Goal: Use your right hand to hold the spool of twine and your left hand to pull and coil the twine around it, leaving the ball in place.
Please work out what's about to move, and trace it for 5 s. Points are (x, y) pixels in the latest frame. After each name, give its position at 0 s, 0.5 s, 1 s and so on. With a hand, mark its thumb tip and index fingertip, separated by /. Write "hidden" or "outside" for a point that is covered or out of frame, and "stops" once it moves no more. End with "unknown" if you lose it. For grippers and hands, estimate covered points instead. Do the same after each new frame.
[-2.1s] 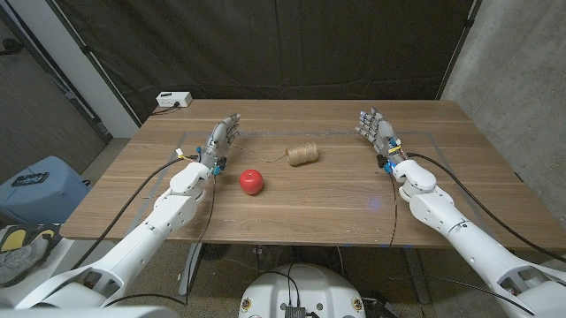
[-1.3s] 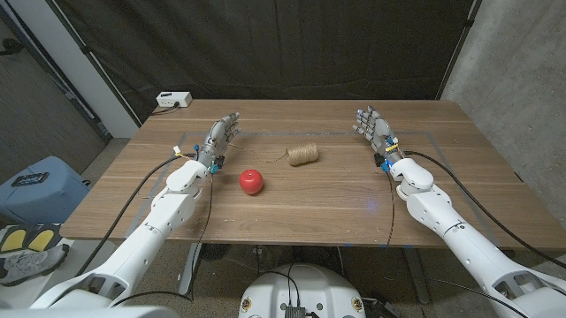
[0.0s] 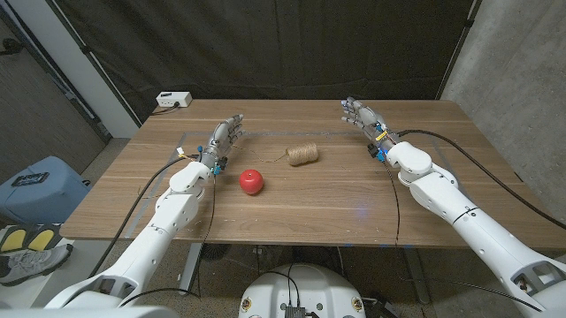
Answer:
right robot hand: (342, 104)/(348, 98) (337, 105)/(339, 98) (330, 105)/(327, 98) (319, 107)/(317, 99) (310, 111)/(310, 101) (304, 117)/(305, 103) (300, 123)/(300, 106) (299, 130)/(297, 111) (299, 137)/(294, 118) (301, 144)/(295, 126) (304, 150)/(298, 131)

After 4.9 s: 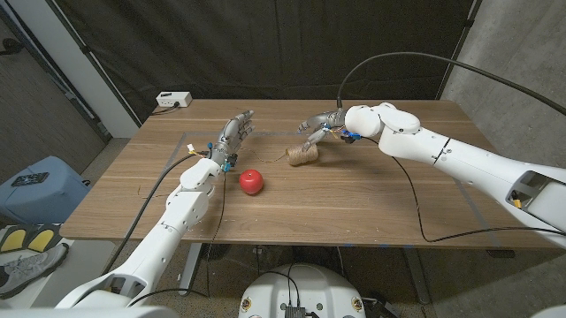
right robot hand: (303, 149)/(298, 131) (306, 152)/(300, 133) (309, 155)/(302, 135) (311, 158)/(303, 138) (313, 160)/(305, 139) (314, 161)/(306, 140) (315, 163)/(306, 141) (314, 164)/(306, 142) (312, 165)/(304, 143) stops

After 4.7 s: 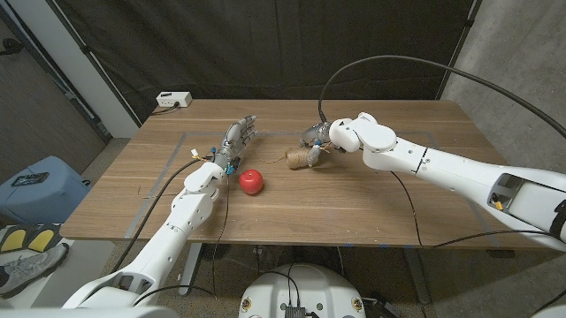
spool of brown twine: (301, 158) (301, 159) (301, 159) (301, 158) (302, 157) (302, 157) (301, 155) (300, 152) (300, 149) (300, 145) (300, 139)
left robot hand: (241, 125)/(255, 117) (240, 126)/(254, 117) (240, 126)/(254, 117) (240, 126)/(255, 117) (241, 125)/(256, 117) (243, 124)/(258, 115) (246, 121)/(261, 111) (249, 119)/(264, 109) (252, 118)/(267, 107) (255, 116)/(270, 106) (260, 115)/(275, 105)
right robot hand: (310, 165)/(302, 145) (309, 166)/(300, 146) (308, 167)/(299, 147) (309, 166)/(300, 145) (309, 165)/(301, 144) (310, 164)/(301, 143) (309, 162)/(300, 142) (308, 160)/(300, 139) (308, 157)/(300, 136) (308, 154)/(300, 133) (308, 148)/(301, 126)

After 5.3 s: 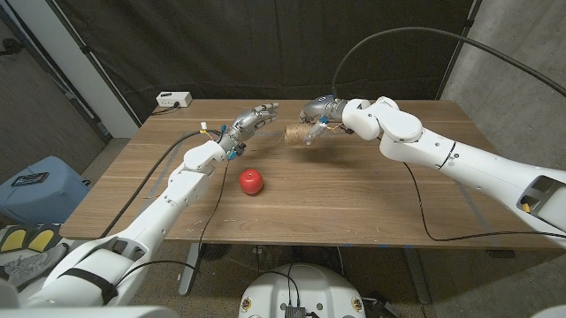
spool of brown twine: (301, 134) (303, 128) (306, 123) (307, 117) (306, 114) (305, 112) (302, 108) (300, 104) (298, 100) (297, 97) (296, 95)
left robot hand: (264, 115)/(278, 104) (269, 115)/(279, 105) (274, 116)/(281, 106) (279, 119)/(284, 108) (284, 121)/(289, 109) (288, 122)/(293, 111) (291, 123)/(295, 113) (293, 124)/(297, 115) (296, 125)/(300, 117) (299, 126)/(305, 118) (302, 128)/(308, 120)
right robot hand: (308, 143)/(302, 121) (310, 138)/(305, 116) (314, 132)/(308, 110) (315, 127)/(310, 105) (314, 125)/(310, 102) (314, 123)/(309, 100) (312, 120)/(307, 97) (309, 115)/(304, 92) (307, 112)/(302, 89) (306, 109)/(301, 86) (304, 107)/(299, 84)

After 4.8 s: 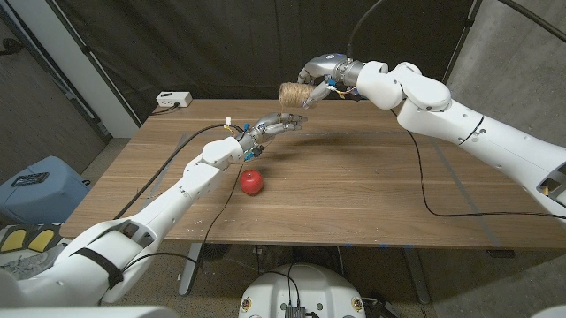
left robot hand: (301, 127)/(307, 119) (303, 128)/(310, 121) (306, 129)/(313, 122) (309, 130)/(315, 124) (309, 131)/(314, 126) (309, 131)/(313, 128) (312, 132)/(314, 129) (315, 133)/(318, 131) (319, 135)/(322, 133) stops
right robot hand: (305, 107)/(300, 84) (304, 107)/(298, 83) (302, 107)/(297, 83) (300, 106)/(295, 82) (298, 107)/(293, 84) (297, 108)/(292, 85) (295, 109)/(289, 86) (294, 110)/(288, 87) (294, 109)/(288, 86) (296, 107)/(291, 84) (298, 106)/(294, 84)

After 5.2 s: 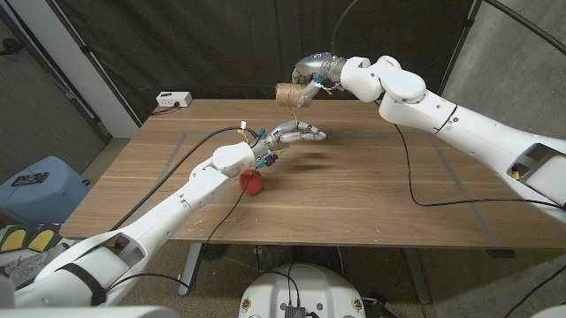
spool of brown twine: (293, 95) (294, 95) (295, 95) (296, 96) (298, 96) (301, 96) (304, 98) (308, 99) (314, 98) (320, 99) (323, 100)
left robot hand: (322, 138)/(325, 135) (323, 139)/(326, 136) (324, 136)/(327, 134) (325, 135)/(329, 132) (326, 134)/(331, 131) (328, 132)/(332, 130) (329, 130)/(333, 127) (330, 127)/(334, 125) (331, 125)/(335, 122) (332, 121)/(337, 118) (333, 119)/(338, 116)
right robot hand: (299, 106)/(294, 84) (300, 105)/(295, 83) (302, 104)/(297, 83) (302, 106)/(298, 84) (303, 107)/(300, 85) (306, 107)/(303, 85) (308, 108)/(305, 87) (312, 108)/(309, 88) (318, 107)/(316, 88) (325, 107)/(323, 88) (328, 108)/(325, 89)

